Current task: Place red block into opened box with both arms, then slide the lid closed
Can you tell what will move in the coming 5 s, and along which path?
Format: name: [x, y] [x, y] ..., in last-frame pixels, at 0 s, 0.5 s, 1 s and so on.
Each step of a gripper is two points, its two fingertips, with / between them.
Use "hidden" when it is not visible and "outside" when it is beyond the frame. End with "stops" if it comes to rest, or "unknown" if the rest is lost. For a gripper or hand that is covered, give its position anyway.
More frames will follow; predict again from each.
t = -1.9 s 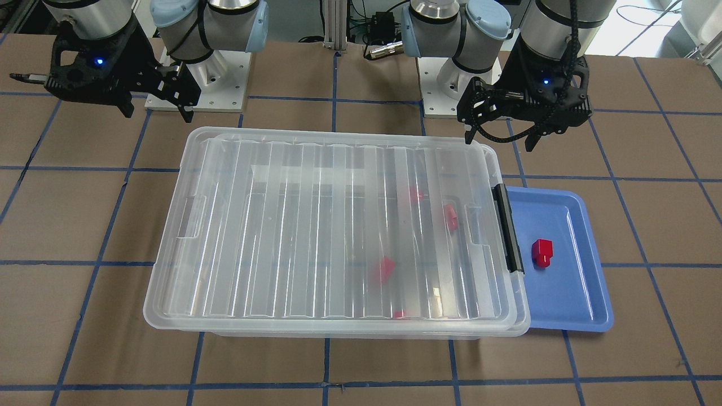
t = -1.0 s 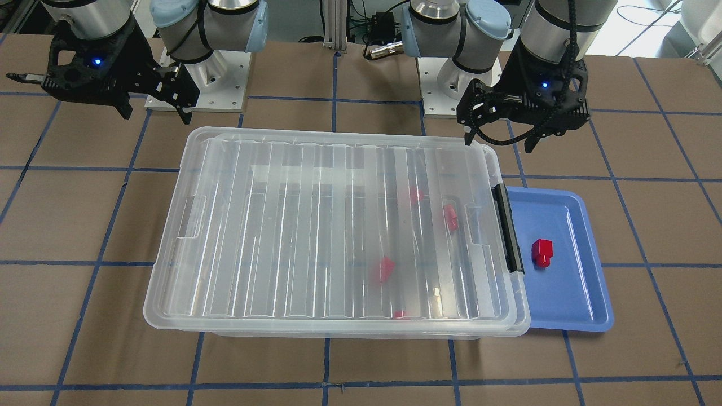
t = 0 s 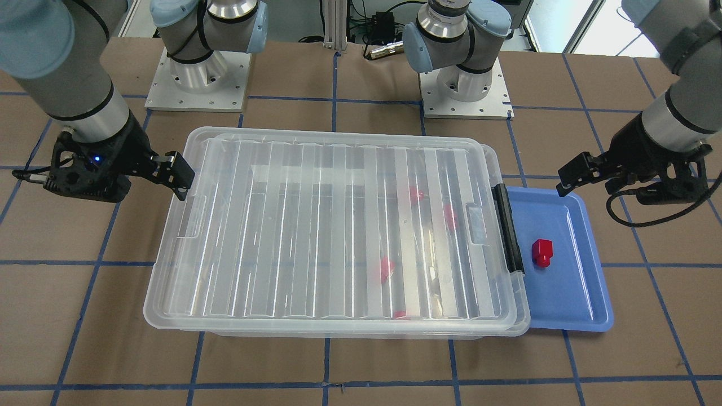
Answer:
red block: [543, 253] [543, 253] [543, 253] [543, 253] [543, 253] [543, 253] [528, 243] [512, 233] [497, 223] [477, 226] [456, 230]
clear plastic lid: [334, 228] [334, 228] [330, 228] [323, 228] [300, 228] [276, 228] [263, 227] [249, 226] [235, 226] [232, 226] [229, 226]
robot's left gripper: [603, 190]/[559, 192] [587, 233]/[549, 231] [582, 245]/[546, 244] [565, 245]/[529, 243] [556, 248]/[523, 246] [546, 250]/[526, 248] [551, 253]/[538, 251] [573, 235]/[557, 234] [502, 215]/[485, 214] [459, 214]/[443, 214] [448, 224]/[434, 224]
robot's right gripper: [182, 194]/[130, 188] [185, 215]/[136, 208] [183, 220]/[136, 212] [167, 222]/[120, 214] [143, 222]/[94, 214] [119, 226]/[69, 218] [101, 225]/[50, 218] [83, 223]/[31, 216] [79, 221]/[26, 215] [72, 221]/[17, 214] [67, 220]/[11, 213]

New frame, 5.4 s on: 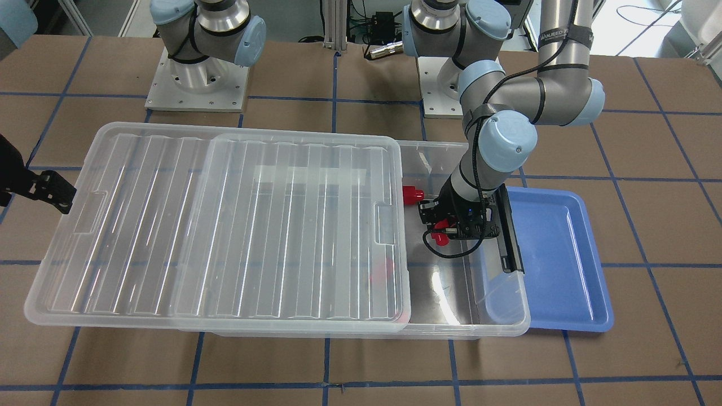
robot's left gripper: [443, 226]/[429, 227] [440, 229]/[427, 229] [445, 232]/[424, 233] [465, 228]/[425, 229] [496, 196]/[447, 197] [528, 143]/[472, 141] [519, 141]/[465, 135] [520, 148]/[466, 142] [519, 159]/[466, 154] stops
robot's right gripper: [65, 209]/[9, 202] [71, 177]/[15, 168] [83, 145]/[26, 133] [122, 136]/[64, 127] [149, 136]/[92, 126] [175, 135]/[119, 126] [188, 135]/[132, 128] stops

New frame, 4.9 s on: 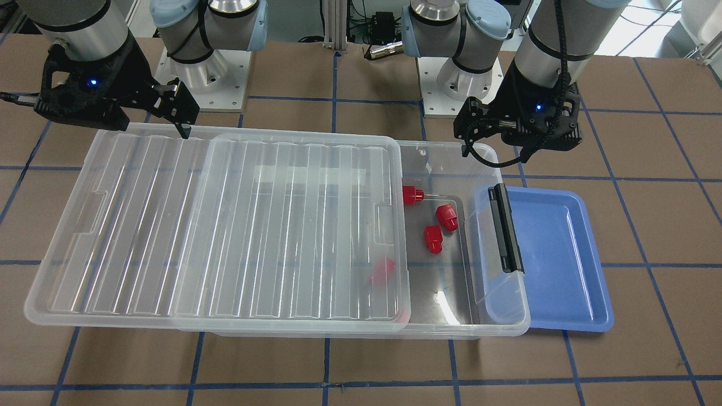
clear plastic lid: [227, 226] [227, 226] [227, 226] [227, 226] [227, 226] [227, 226] [227, 226] [228, 226] [254, 227] [280, 227] [299, 228]
robot's right gripper: [185, 134]/[129, 126] [185, 134]/[129, 126] [185, 134]/[129, 126] [179, 136]/[122, 129] [90, 151]/[31, 141] [26, 181]/outside [41, 200]/outside [59, 204]/[8, 200] [73, 207]/[22, 203] [109, 214]/[59, 209] [142, 218]/[93, 211]

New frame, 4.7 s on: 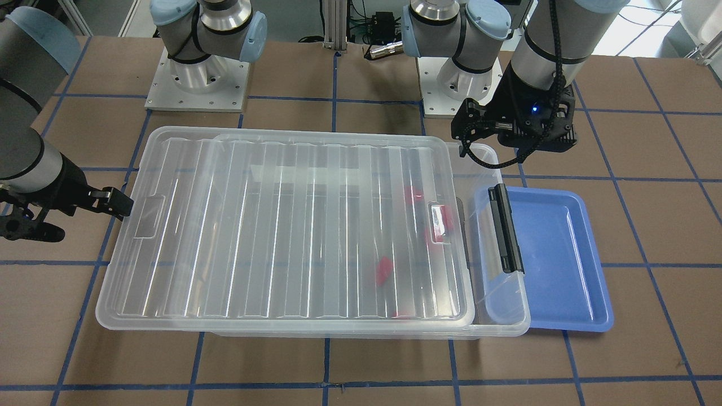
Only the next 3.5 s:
clear plastic lid: [291, 228] [305, 228] [320, 228] [334, 228] stops
robot's right gripper: [125, 216]/[76, 210] [150, 218]/[102, 211] [162, 219]/[114, 212] [168, 218]/[120, 212] [167, 219]/[119, 213] [147, 191]/[93, 184] [173, 144]/[116, 140] [183, 133]/[125, 130]

